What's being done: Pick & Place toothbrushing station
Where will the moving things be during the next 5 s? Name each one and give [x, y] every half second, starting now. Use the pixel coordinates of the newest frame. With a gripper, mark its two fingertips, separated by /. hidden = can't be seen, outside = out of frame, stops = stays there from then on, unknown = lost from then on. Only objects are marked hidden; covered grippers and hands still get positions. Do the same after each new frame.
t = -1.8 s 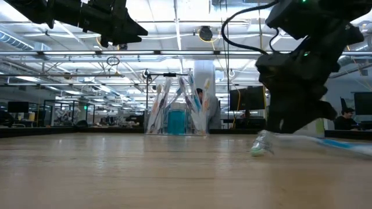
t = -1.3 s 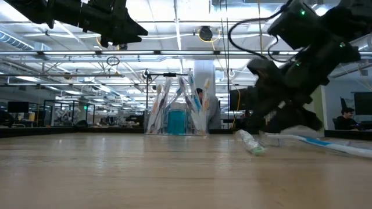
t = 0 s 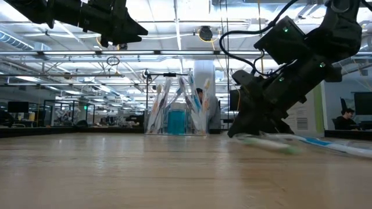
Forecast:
green wrapped toothbrush: [267, 145] [238, 106] [211, 70] [199, 53] [198, 51] [195, 60] [181, 72] [162, 81] [153, 91] [153, 99] [152, 100]
blue wrapped toothbrush: [319, 143] [330, 142] [337, 141] stops
robot's left gripper: [142, 38]/[148, 32] [142, 38]/[148, 32] [152, 35]/[152, 21] [176, 43]/[176, 28] [194, 39]/[192, 23] [194, 36]/[193, 29] [188, 54]/[189, 52] [159, 54]/[159, 54] [156, 73]/[157, 73] [157, 85]/[159, 84] [152, 91]/[156, 90]
robot's right gripper: [231, 138]/[235, 141] [216, 110]/[216, 110] [200, 41]/[200, 41] [188, 18]/[188, 18] [188, 24]/[188, 24] [187, 29]/[187, 29] [187, 38]/[188, 43] [189, 60]/[191, 66] [189, 60]/[191, 66] [189, 62]/[192, 68] [189, 63]/[192, 70]

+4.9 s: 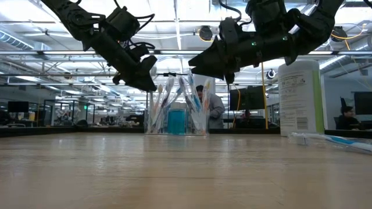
blue wrapped toothbrush: [337, 141] [337, 141] [337, 141] [337, 141] [337, 141] [337, 141] [337, 141] [338, 141] [341, 141] [309, 131] [212, 48]
robot's left gripper: [152, 91]/[156, 90] [151, 93]/[153, 92] [152, 100]/[154, 99] [147, 101]/[154, 101] [141, 79]/[147, 77] [143, 64]/[149, 61] [146, 60]/[152, 57] [150, 48]/[156, 45] [151, 46]/[157, 42] [151, 46]/[157, 42] [156, 43]/[161, 38]
robot's right gripper: [190, 64]/[192, 70] [189, 63]/[192, 70] [190, 64]/[193, 71] [190, 65]/[193, 72] [191, 69]/[193, 75] [218, 77]/[222, 84] [298, 105]/[306, 109] [301, 131]/[310, 135] [315, 145]/[321, 147] [279, 130]/[279, 130] [202, 25]/[202, 26]

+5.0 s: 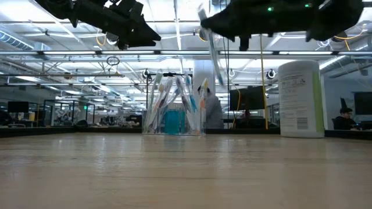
blue wrapped toothbrush: [212, 48] [196, 62] [188, 83] [190, 101] [181, 102] stops
robot's left gripper: [156, 43]/[161, 38] [156, 43]/[161, 38] [159, 41]/[162, 35] [159, 41]/[162, 35] [156, 39]/[159, 33] [128, 24]/[129, 17] [110, 22]/[108, 13] [100, 28]/[97, 20] [97, 39]/[92, 32] [98, 51]/[92, 44] [97, 60]/[92, 54]
robot's right gripper: [202, 25]/[202, 26] [197, 35]/[197, 36] [183, 59]/[183, 59] [184, 83]/[186, 83] [192, 77]/[197, 78] [222, 32]/[224, 35] [265, 24]/[265, 24] [291, 33]/[291, 33] [297, 37]/[297, 37] [297, 47]/[297, 47] [298, 47]/[297, 47]

